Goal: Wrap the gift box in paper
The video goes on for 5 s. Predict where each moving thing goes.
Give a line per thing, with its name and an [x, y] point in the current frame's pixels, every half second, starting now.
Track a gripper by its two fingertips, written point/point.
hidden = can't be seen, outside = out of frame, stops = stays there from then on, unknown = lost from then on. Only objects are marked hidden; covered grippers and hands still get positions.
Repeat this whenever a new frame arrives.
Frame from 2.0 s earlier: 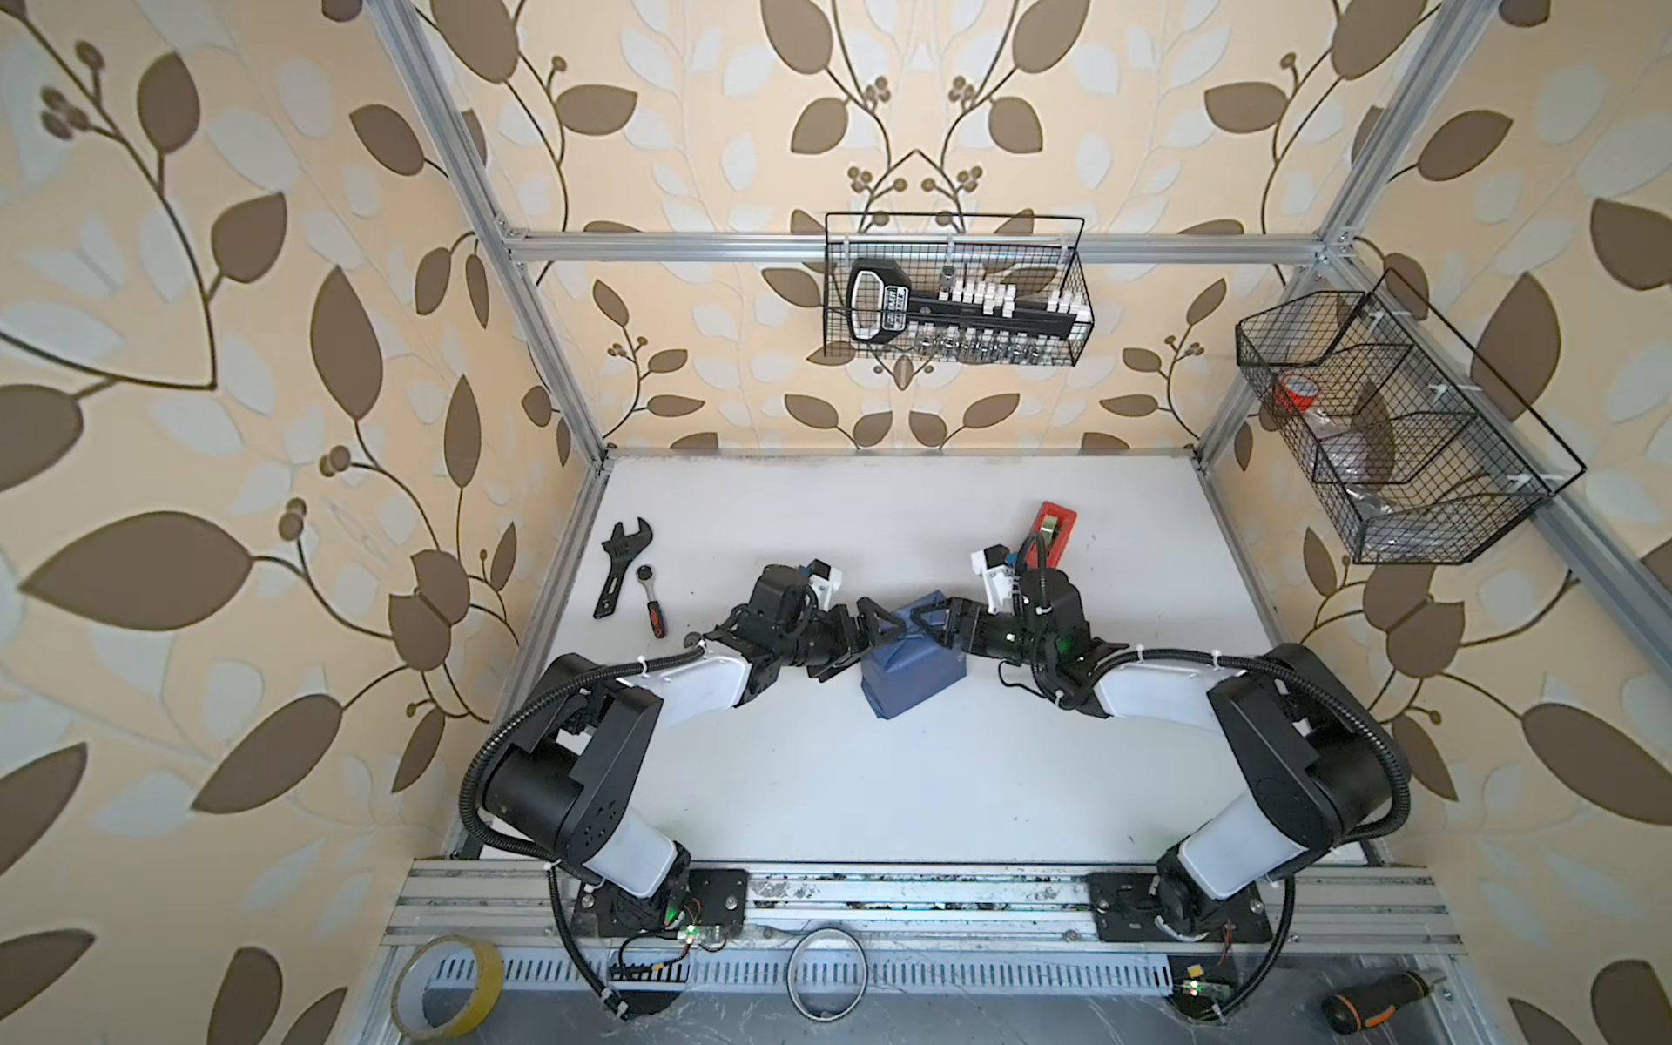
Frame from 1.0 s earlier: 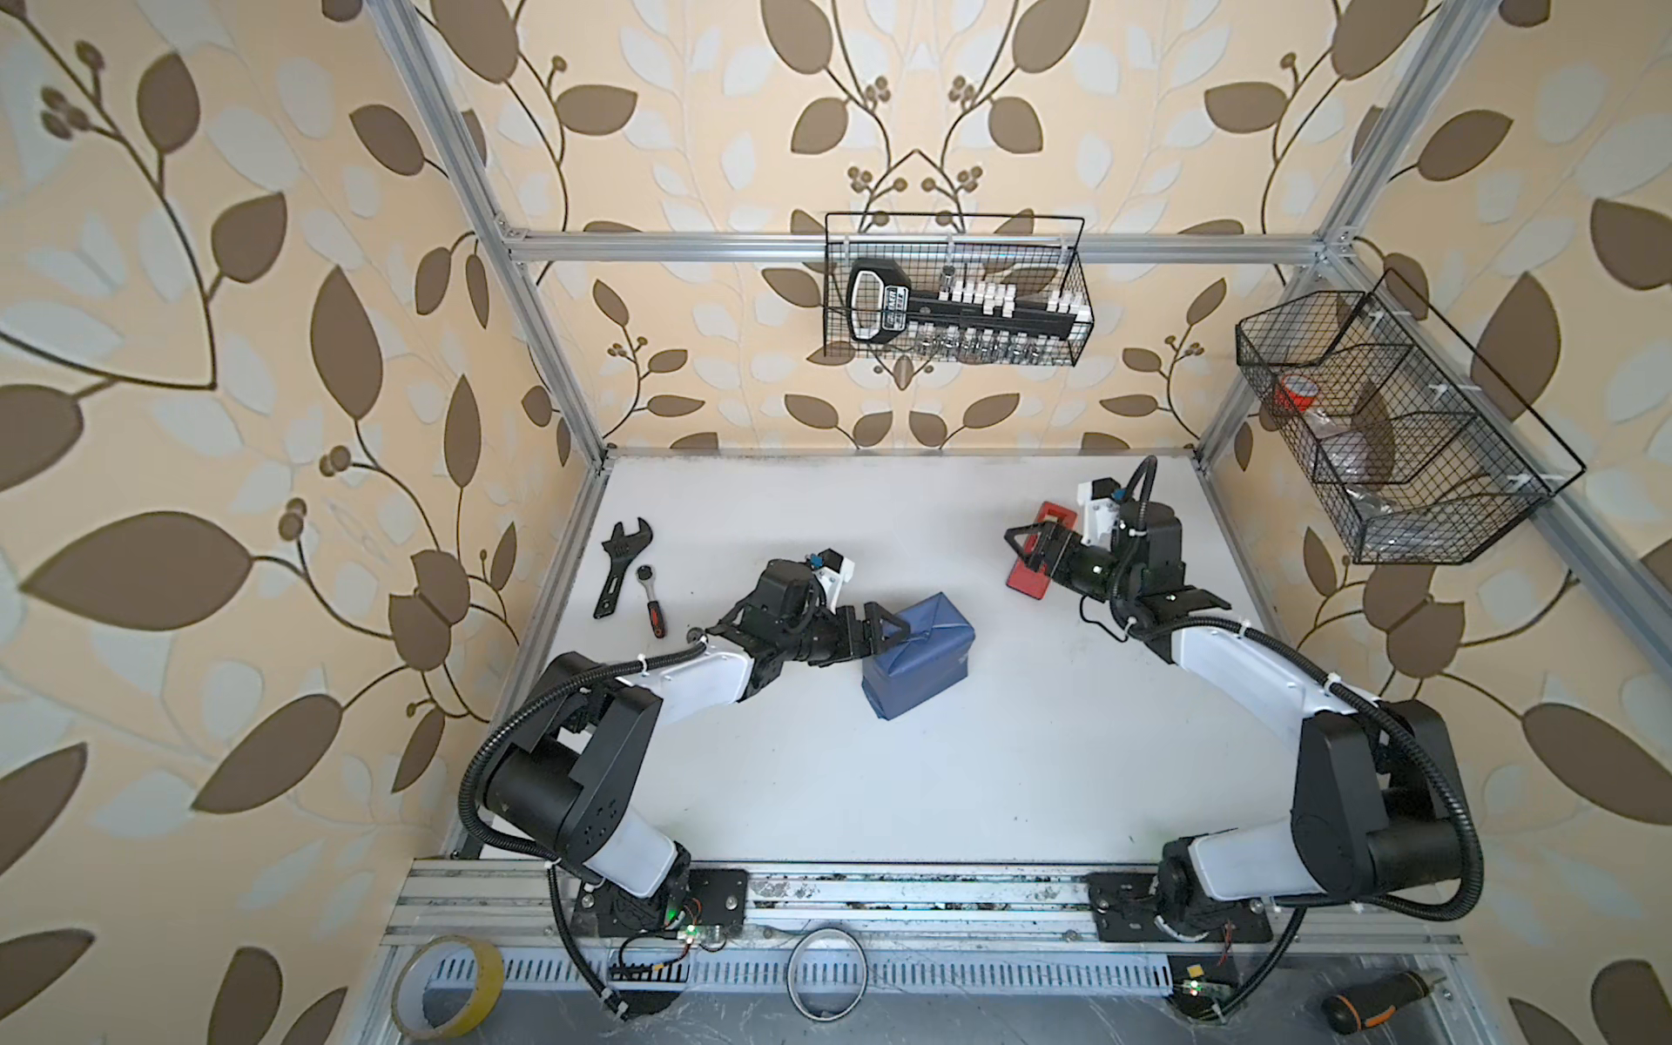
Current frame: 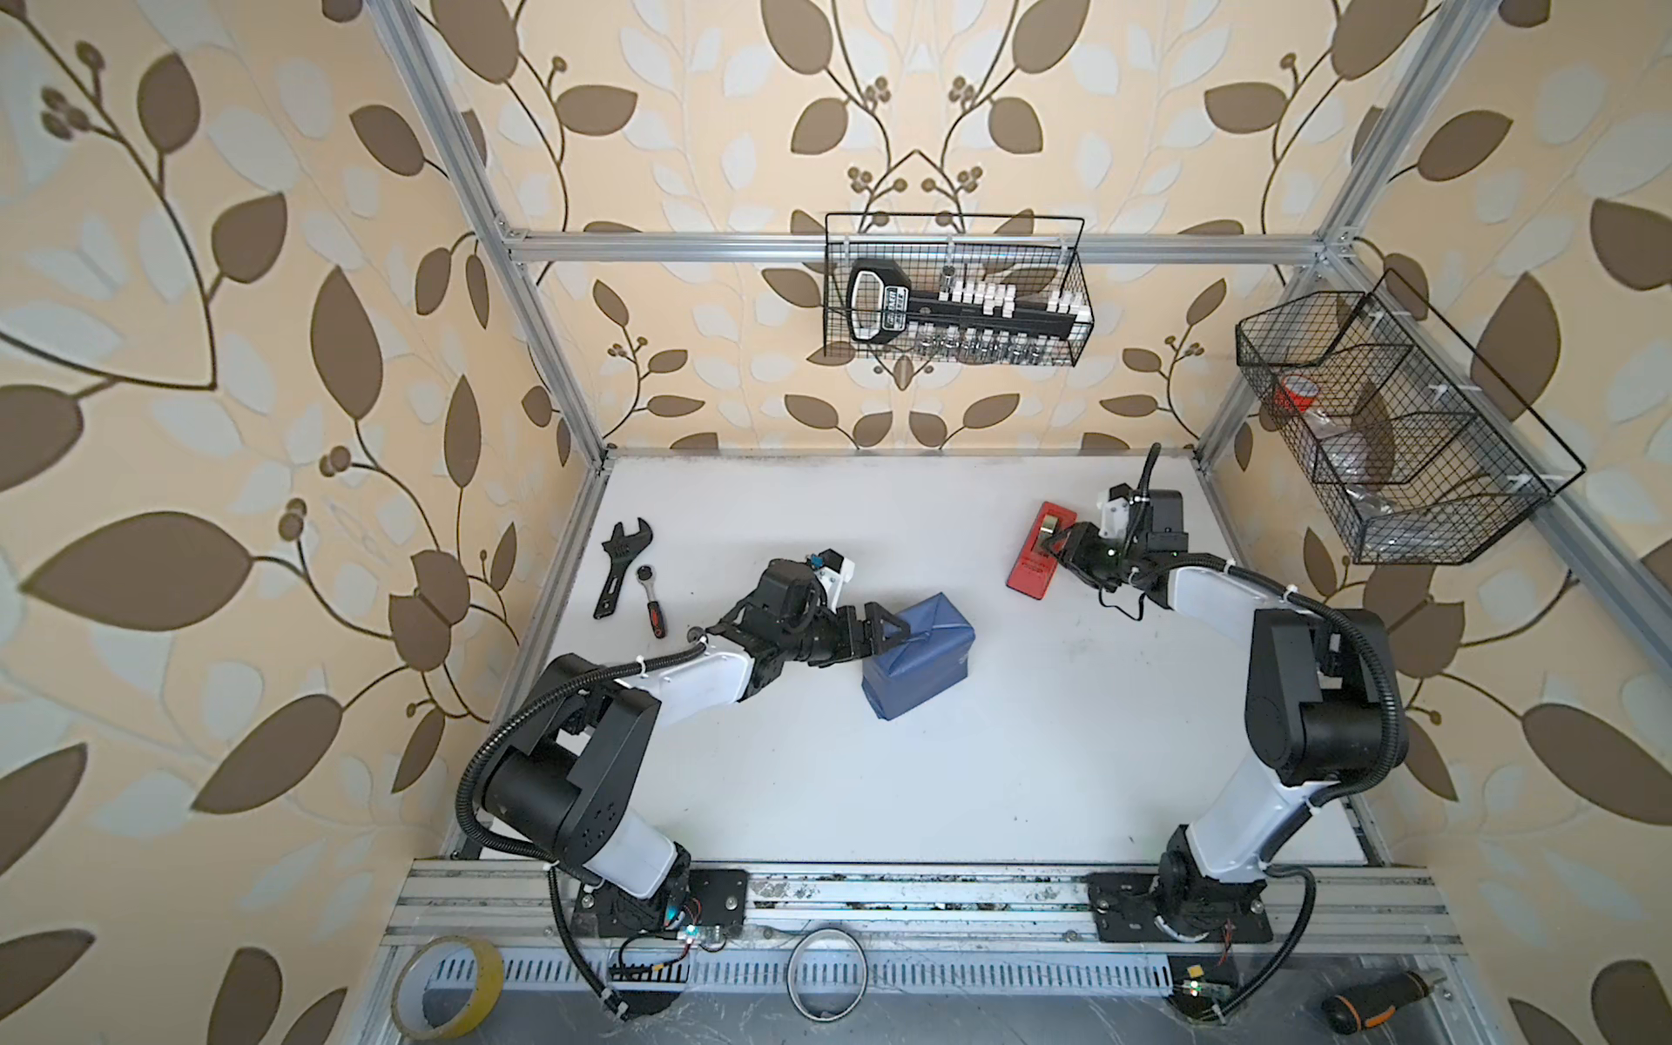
right gripper: [1040, 541]/[1053, 551] [1038, 543]/[1049, 553] [1036, 543]/[1046, 554] [1035, 543]/[1043, 554] [1031, 538]/[1037, 547] [1024, 544]/[1029, 552] [1018, 571]/[1023, 579] [1019, 591]/[1025, 599] [1004, 583]/[1008, 590] [963, 587]/[967, 595] [914, 612]/[919, 619]

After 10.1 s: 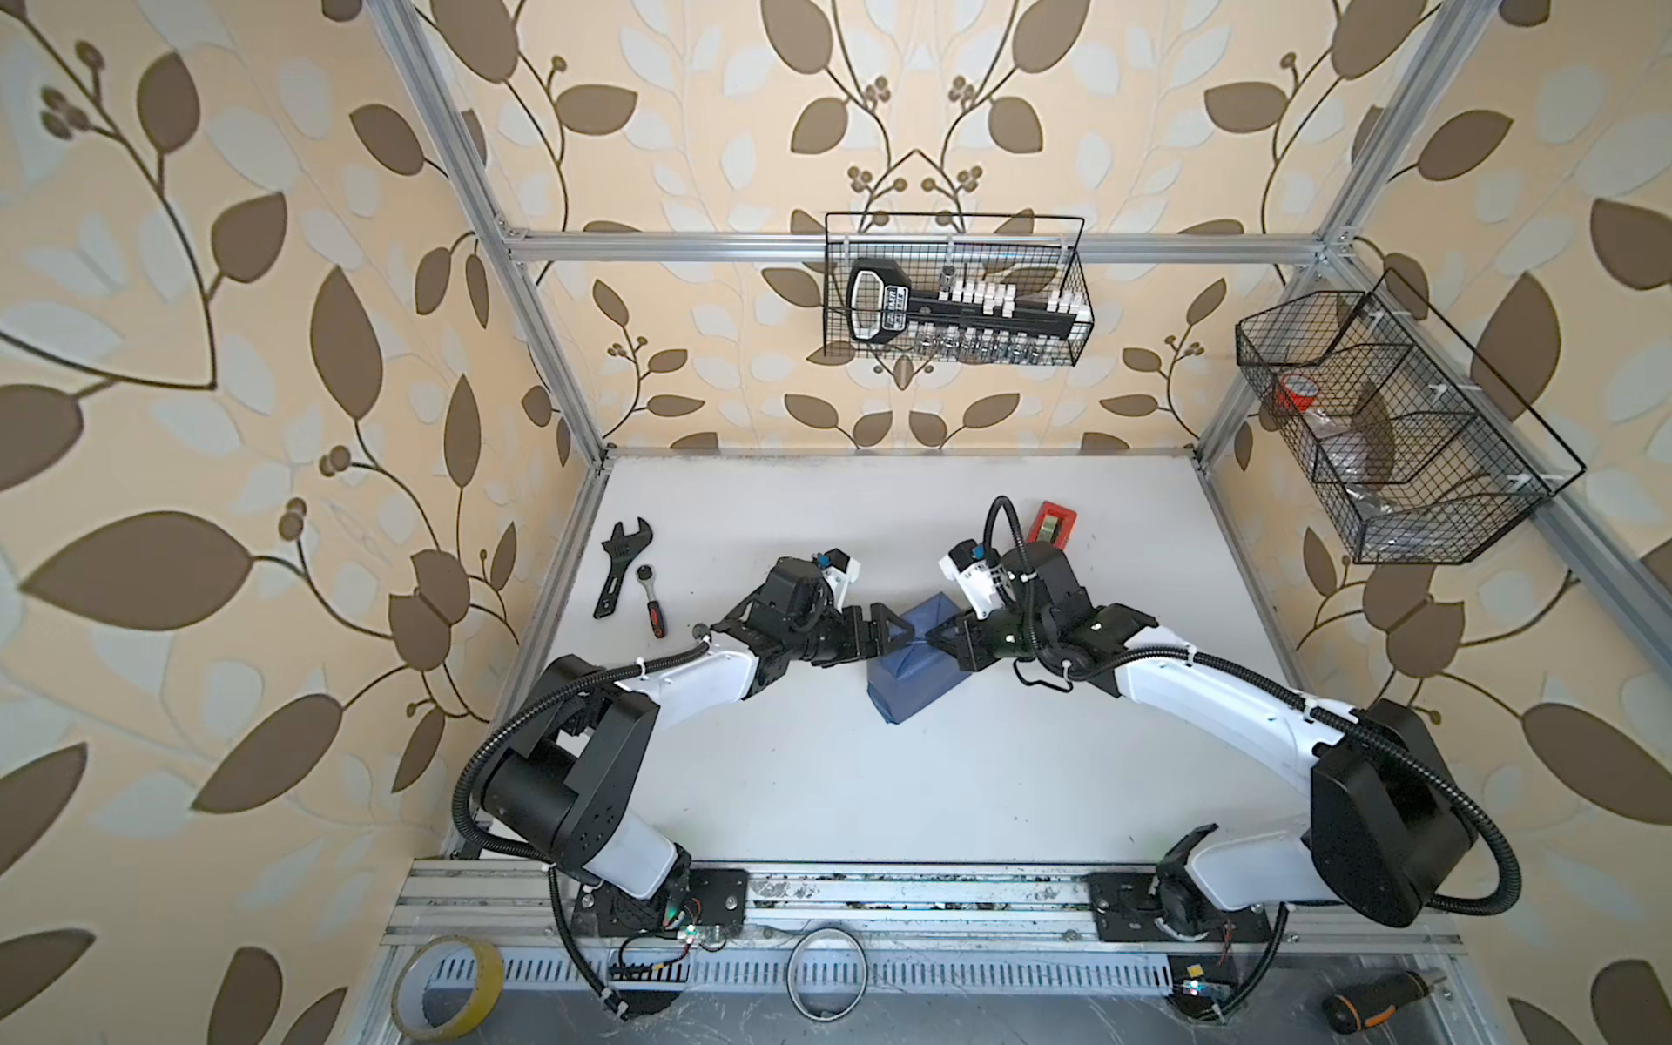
blue paper-wrapped gift box: [920, 658] [920, 658] [922, 656] [922, 656] [922, 656] [922, 656] [922, 656] [912, 652] [880, 621] [866, 593] [881, 594]
left gripper: [917, 632]/[886, 653] [917, 629]/[887, 650] [917, 611]/[894, 632] [912, 580]/[888, 609] [925, 611]/[907, 640] [922, 603]/[907, 633] [920, 595]/[907, 626] [869, 603]/[858, 639] [846, 614]/[836, 649] [865, 604]/[848, 630] [889, 593]/[866, 614]
right gripper: [925, 632]/[930, 640] [936, 629]/[942, 637] [959, 640]/[964, 648] [935, 666]/[940, 674] [956, 635]/[961, 643] [949, 646]/[954, 653] [942, 656]/[947, 664] [922, 654]/[927, 662] [913, 605]/[918, 615] [897, 585]/[904, 595] [910, 614]/[920, 626]

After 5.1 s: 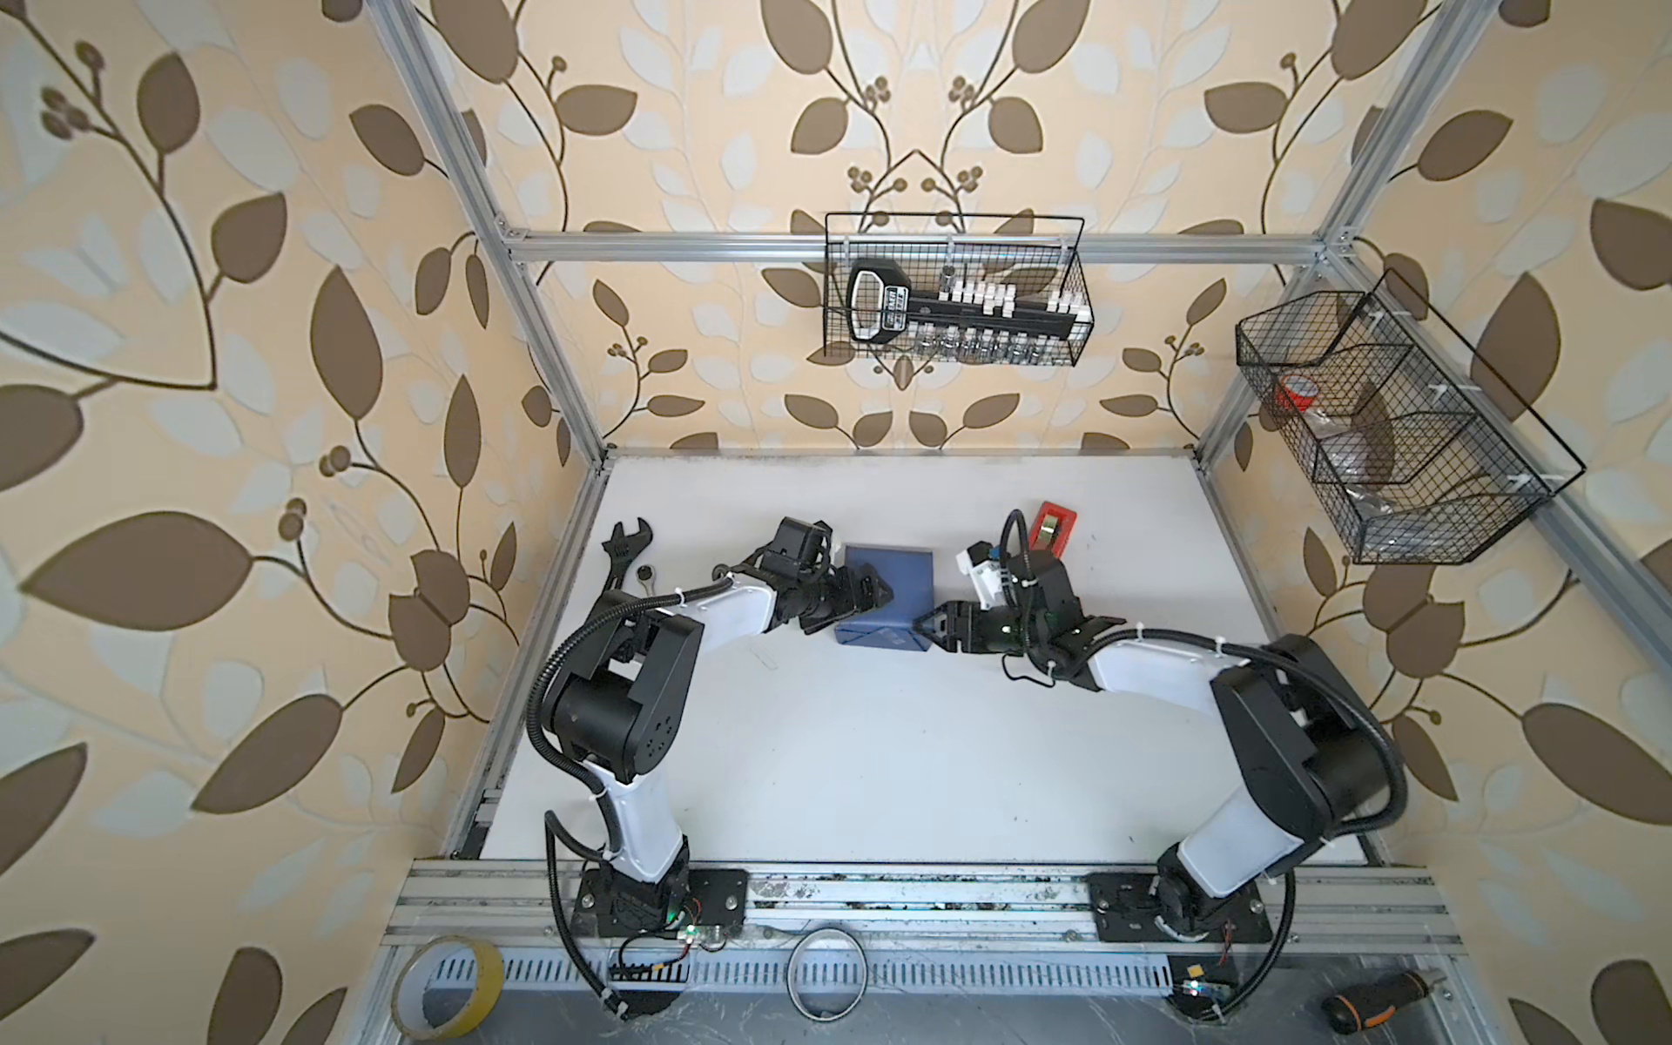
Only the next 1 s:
left gripper: [894, 590]/[870, 611] [797, 556]/[802, 603] [745, 588]/[750, 632]
right gripper: [914, 622]/[925, 635] [1055, 567]/[1042, 609] [1103, 601]/[1095, 643]

